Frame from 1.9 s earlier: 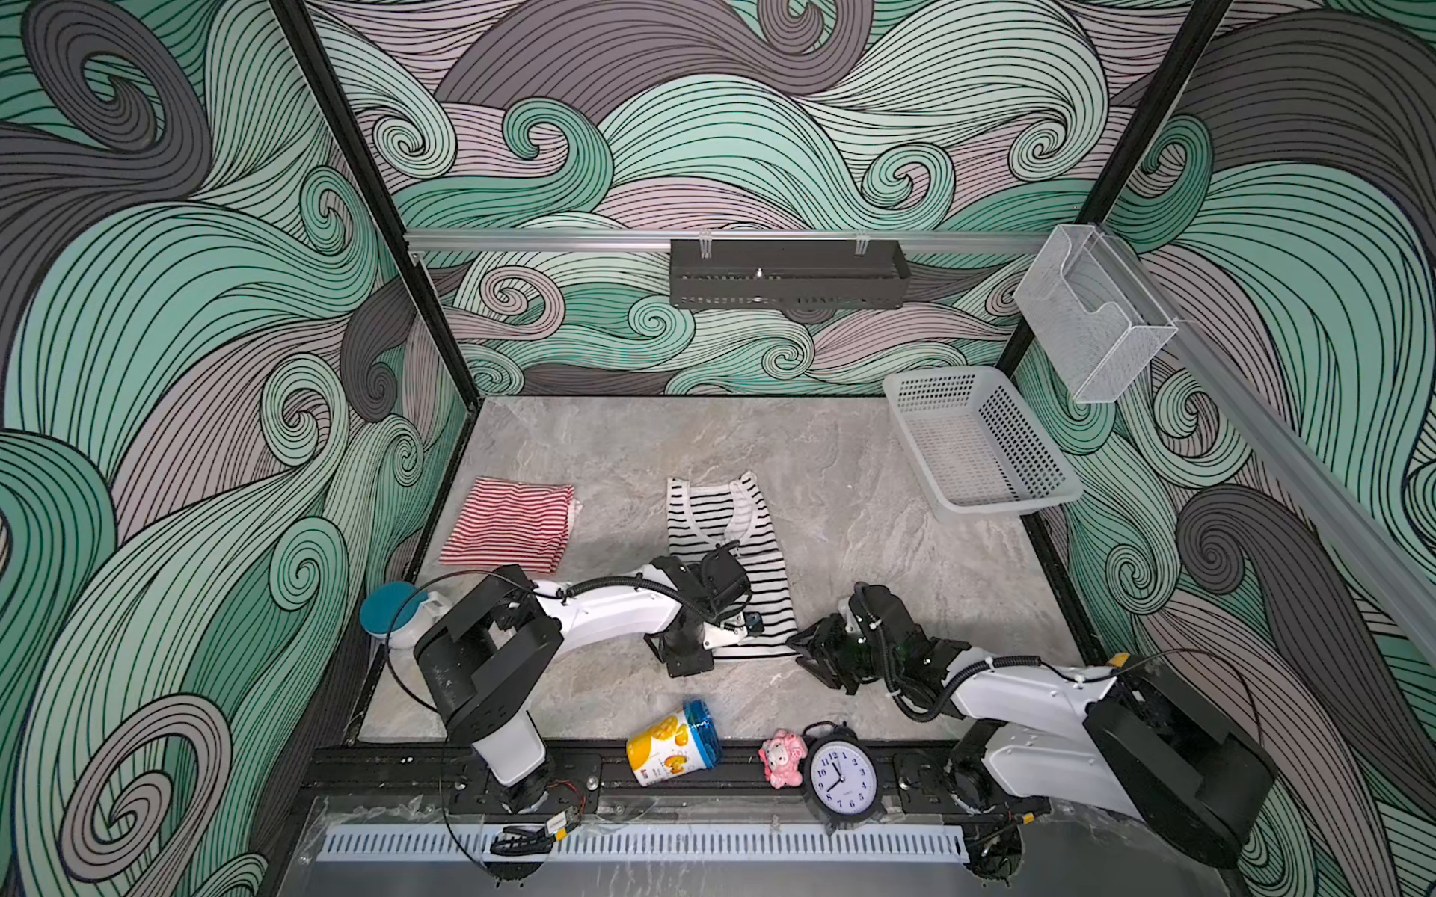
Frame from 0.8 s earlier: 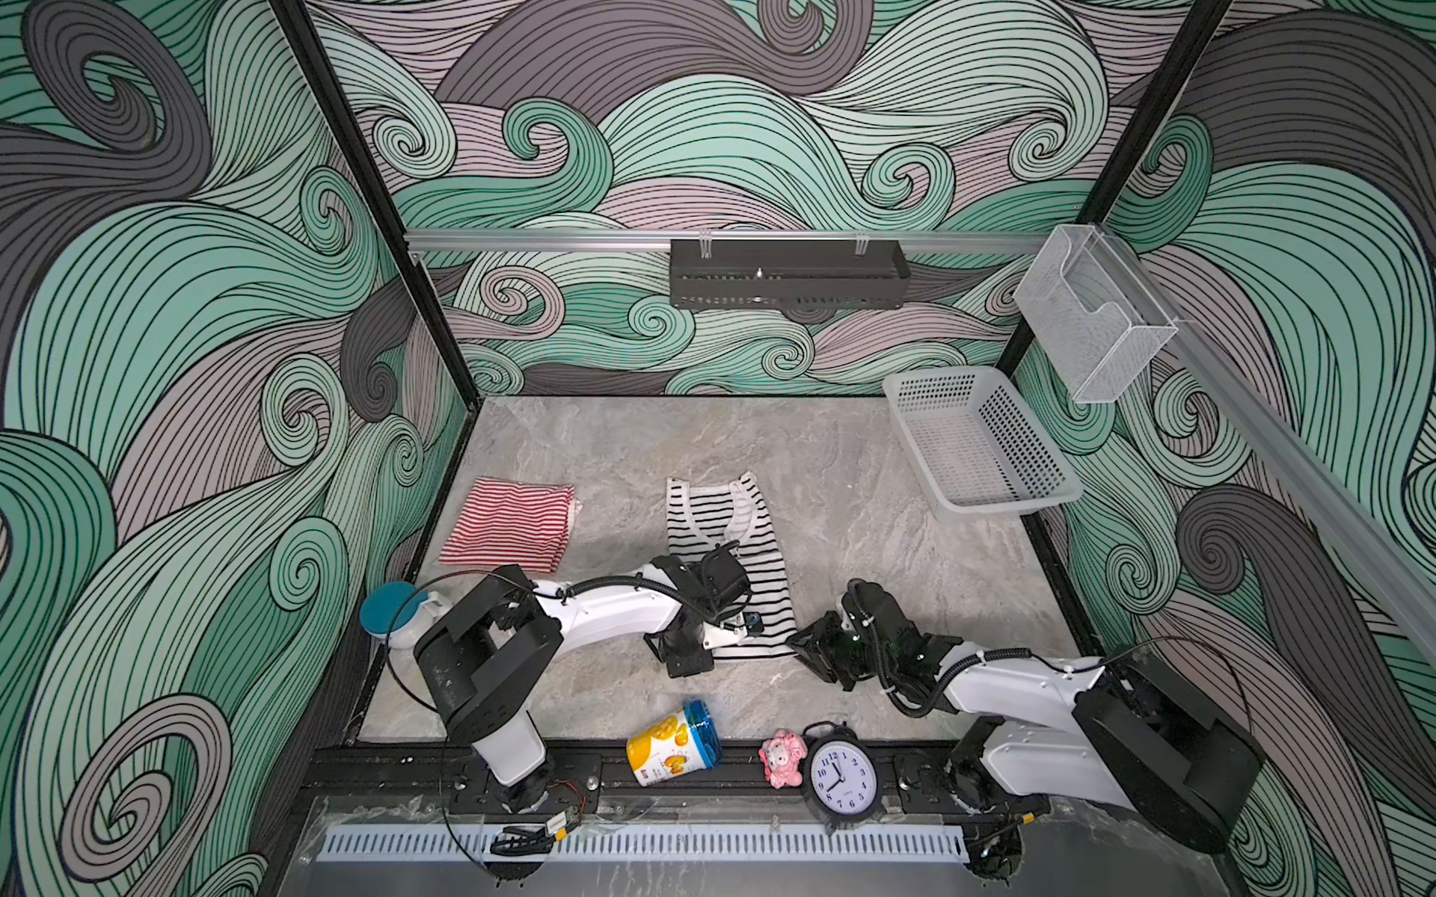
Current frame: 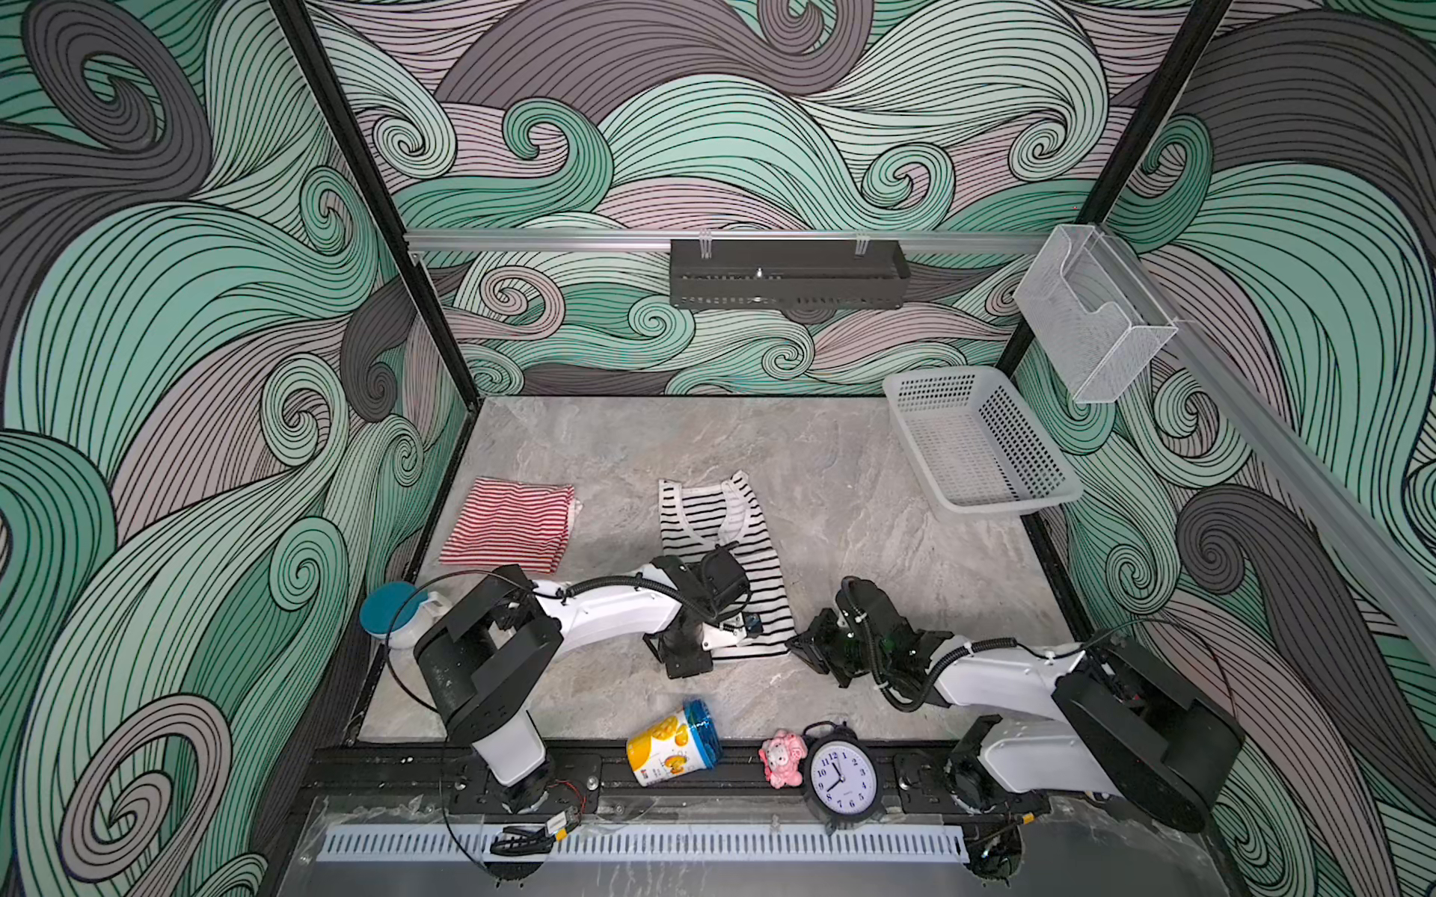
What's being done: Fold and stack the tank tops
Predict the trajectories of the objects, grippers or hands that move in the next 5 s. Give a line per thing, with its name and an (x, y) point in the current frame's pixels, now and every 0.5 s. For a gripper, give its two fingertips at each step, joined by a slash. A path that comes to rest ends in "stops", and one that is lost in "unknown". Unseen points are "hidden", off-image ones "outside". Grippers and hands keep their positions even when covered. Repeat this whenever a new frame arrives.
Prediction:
black-and-white striped tank top: (725, 570) (737, 574) (740, 566) (743, 558) (743, 546) (737, 529) (736, 511) stops
robot's left gripper: (688, 660)/(688, 660) (715, 671)/(715, 671) (734, 662)/(734, 663) (716, 603)/(716, 603) (692, 564)/(692, 565) (675, 529)/(675, 530) (673, 495)/(678, 498) (667, 492)/(678, 499) (706, 518)/(716, 524) (700, 536)/(708, 542) (684, 532)/(692, 538)
robot's right gripper: (788, 646)/(788, 646) (828, 632)/(828, 633) (832, 578)/(833, 579) (798, 515)/(798, 515) (758, 476)/(759, 476) (745, 470)/(745, 471) (755, 458)/(755, 459) (758, 468)/(767, 476) (737, 468)/(737, 468) (751, 469)/(751, 470) (747, 490)/(752, 494)

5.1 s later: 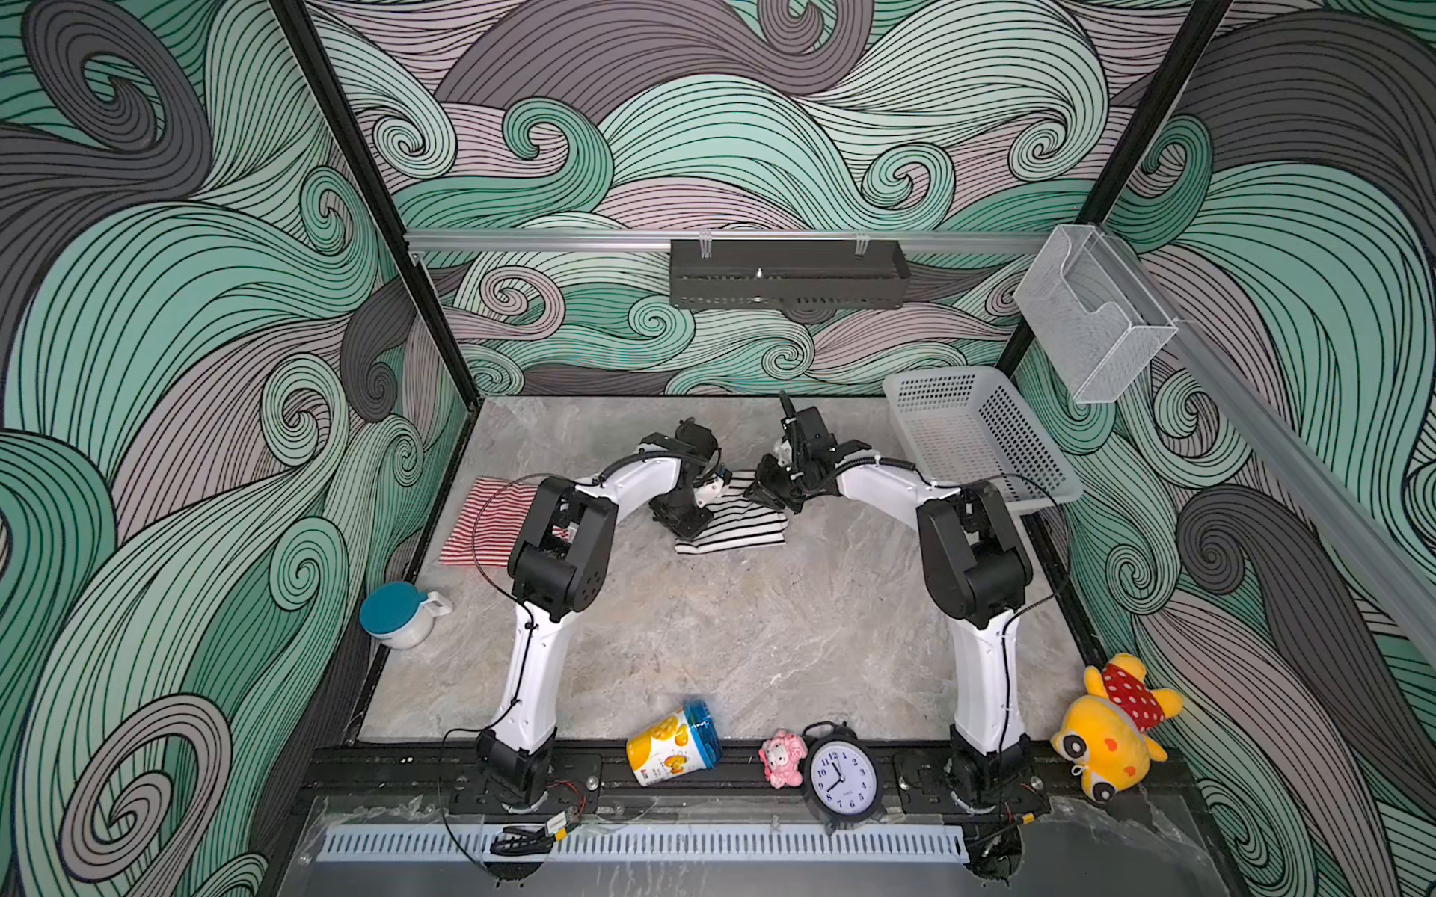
black-and-white striped tank top: (731, 514) (725, 518) (725, 529) (725, 529) (725, 529) (725, 529) (725, 529) (725, 529) (718, 529) (672, 518) (626, 516)
robot's left gripper: (682, 532)/(689, 538) (669, 526)/(676, 532) (657, 508)/(671, 516) (659, 509)/(675, 513) (665, 520)/(684, 521) (679, 522)/(698, 522) (688, 527)/(705, 525) (697, 529)/(697, 529) (686, 527)/(686, 526) (636, 509)/(637, 508) (597, 506)/(598, 506)
robot's right gripper: (746, 494)/(750, 497) (752, 529)/(756, 532) (756, 548)/(761, 551) (758, 534)/(767, 540) (762, 537)/(771, 543) (762, 537)/(771, 543) (762, 537)/(771, 543) (761, 536)/(770, 542) (773, 515)/(790, 528) (774, 536)/(791, 549) (748, 535)/(765, 547)

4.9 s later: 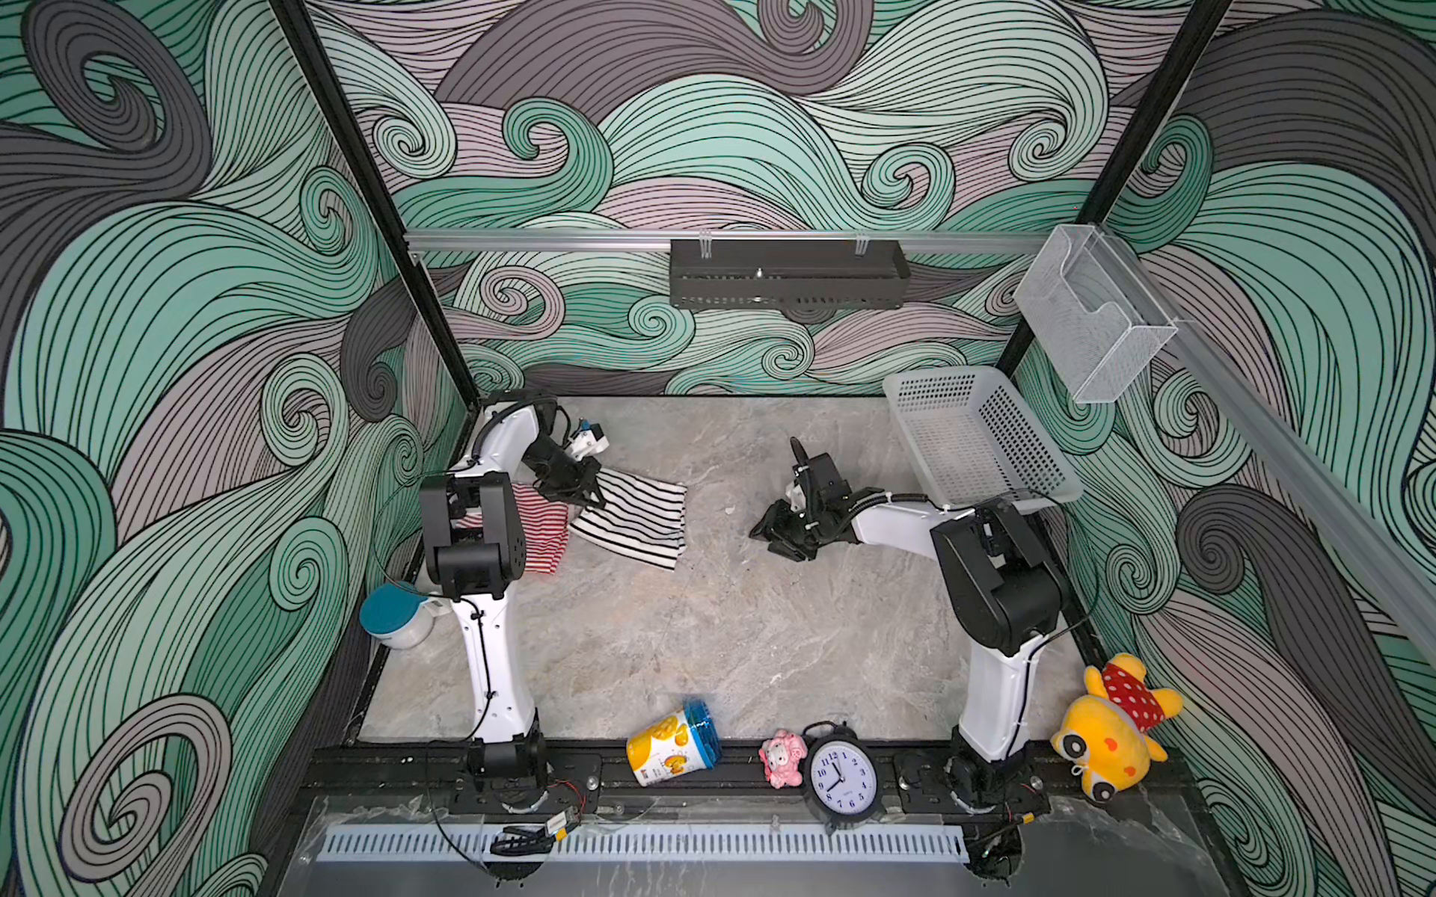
black-and-white striped tank top: (633, 516) (581, 520) (549, 516) (535, 507) (528, 509) (521, 511) (516, 509) (513, 516) stops
robot's left gripper: (602, 507)/(603, 507) (553, 507)/(553, 507) (530, 501)/(531, 501) (513, 487)/(514, 487) (496, 491)/(497, 491) (487, 493)/(488, 493) (472, 492)/(474, 493) (470, 509)/(476, 511) (445, 519)/(461, 521) (433, 507)/(450, 510) (435, 513)/(452, 515)

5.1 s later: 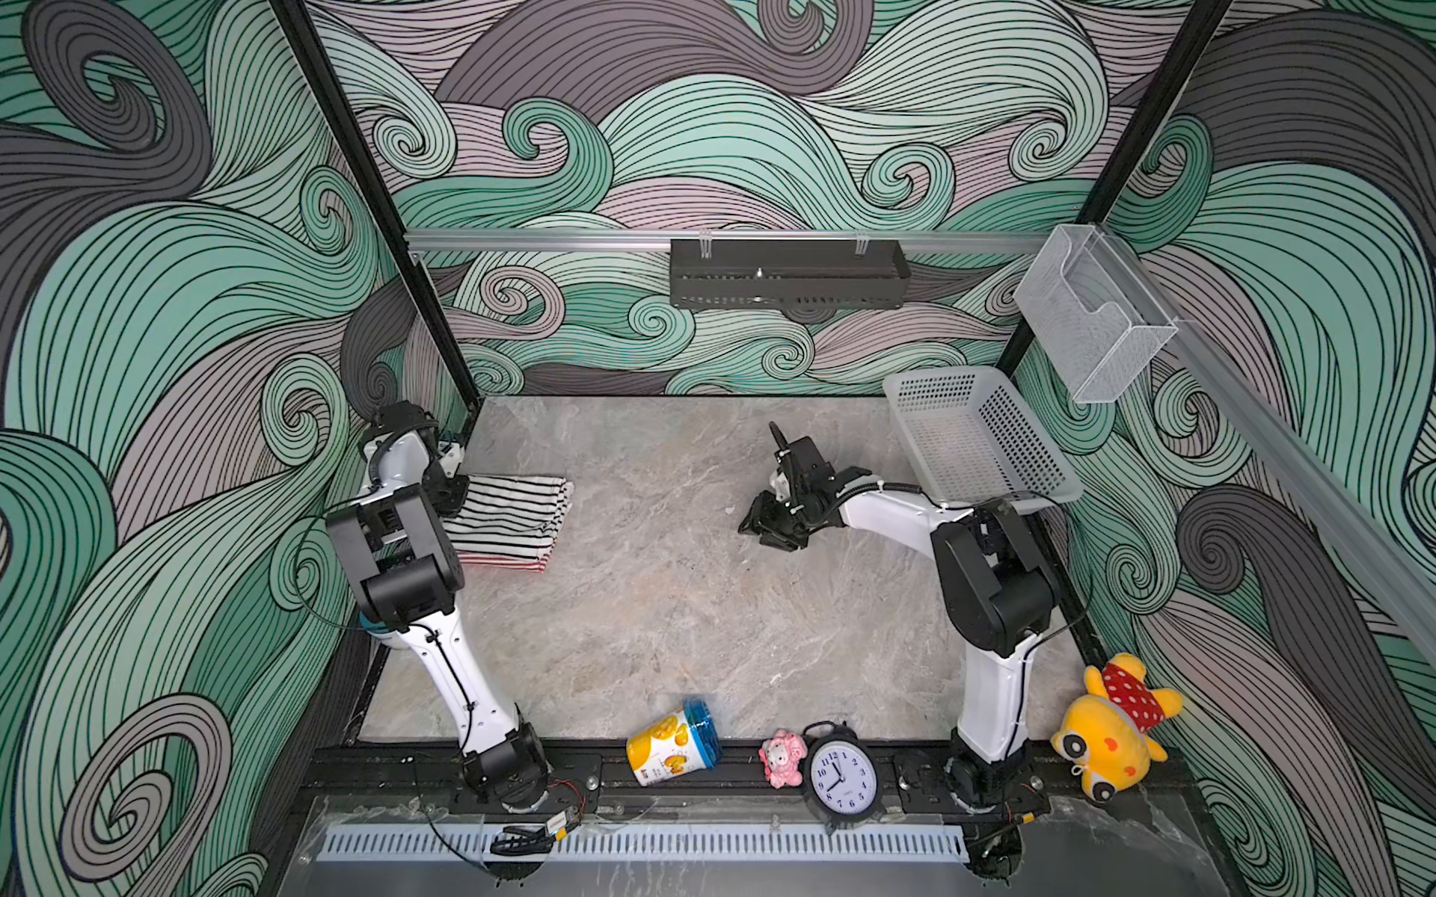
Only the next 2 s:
robot's left gripper: (437, 512)/(455, 514) (478, 459)/(512, 461) (536, 508)/(586, 509) (539, 530)/(588, 531) (546, 513)/(595, 517)
robot's right gripper: (740, 529)/(760, 539) (801, 466)/(840, 478) (894, 503)/(942, 519) (915, 539)/(970, 556) (909, 525)/(963, 535)

